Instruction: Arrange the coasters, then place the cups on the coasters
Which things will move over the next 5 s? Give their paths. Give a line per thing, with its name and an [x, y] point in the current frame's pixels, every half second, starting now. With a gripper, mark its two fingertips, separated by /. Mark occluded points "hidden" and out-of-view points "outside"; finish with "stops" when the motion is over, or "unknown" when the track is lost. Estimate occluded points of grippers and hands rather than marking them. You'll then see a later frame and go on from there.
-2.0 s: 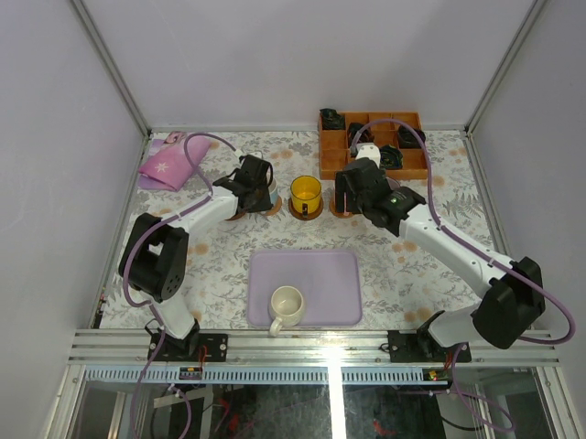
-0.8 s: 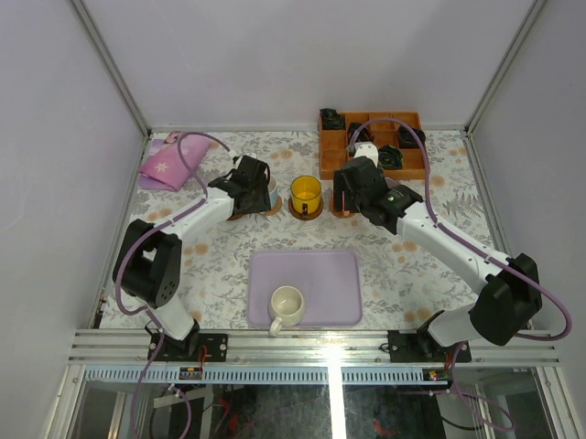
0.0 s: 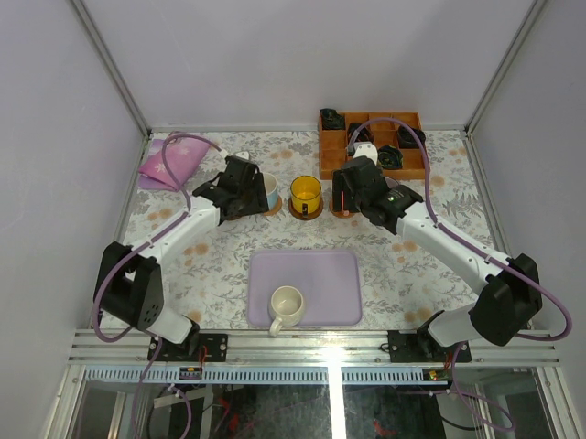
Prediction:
cream mug: [287, 306] [287, 306] [287, 306] [287, 306] [287, 306] [287, 306] [287, 306] [285, 303] [280, 292] [271, 274] [242, 224]
robot's left gripper: [245, 209]/[264, 206] [246, 216]/[276, 213] [248, 254]/[279, 258] [248, 313]/[279, 320] [261, 322]/[290, 335] [262, 320]/[291, 332] [264, 318]/[282, 326] [270, 321]/[277, 324] [271, 319]/[275, 321] [263, 293]/[267, 295] [244, 245]/[248, 245]
robot's right gripper: [338, 199]/[363, 196] [338, 199]/[364, 196] [340, 200]/[372, 196] [342, 201]/[376, 197] [344, 204]/[377, 200] [344, 206]/[377, 201] [342, 208]/[375, 203] [341, 208]/[374, 204] [341, 209]/[374, 204] [341, 208]/[373, 203] [339, 204]/[371, 199]

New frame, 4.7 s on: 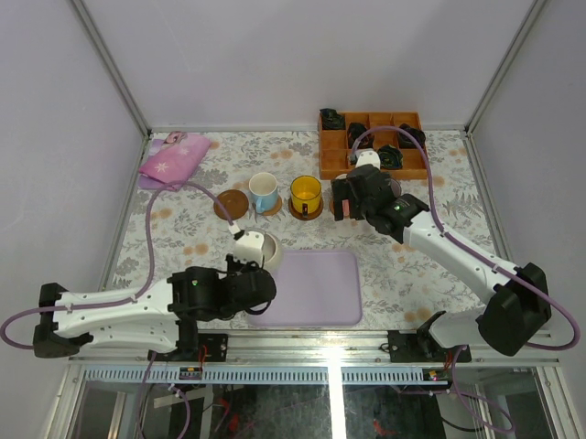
cream mug: [265, 253] [222, 197] [221, 190] [224, 188] [226, 192] [228, 195] stops
robot's left gripper: [257, 274]/[262, 275] [222, 220]/[226, 220] [219, 209]/[223, 209] [222, 203]/[225, 203] [224, 209]/[228, 208] [224, 208]/[227, 207] [225, 212]/[228, 212] [225, 212]/[230, 211] [217, 209]/[235, 208] [201, 200]/[232, 196] [152, 186]/[185, 171]
robot's right gripper: [340, 206]/[372, 201] [340, 195]/[373, 190] [368, 175]/[402, 175] [397, 168]/[431, 174] [402, 174]/[435, 181] [399, 175]/[432, 183] [398, 177]/[430, 186] [397, 180]/[429, 188] [396, 180]/[428, 189] [401, 177]/[433, 186] [453, 173]/[485, 191]

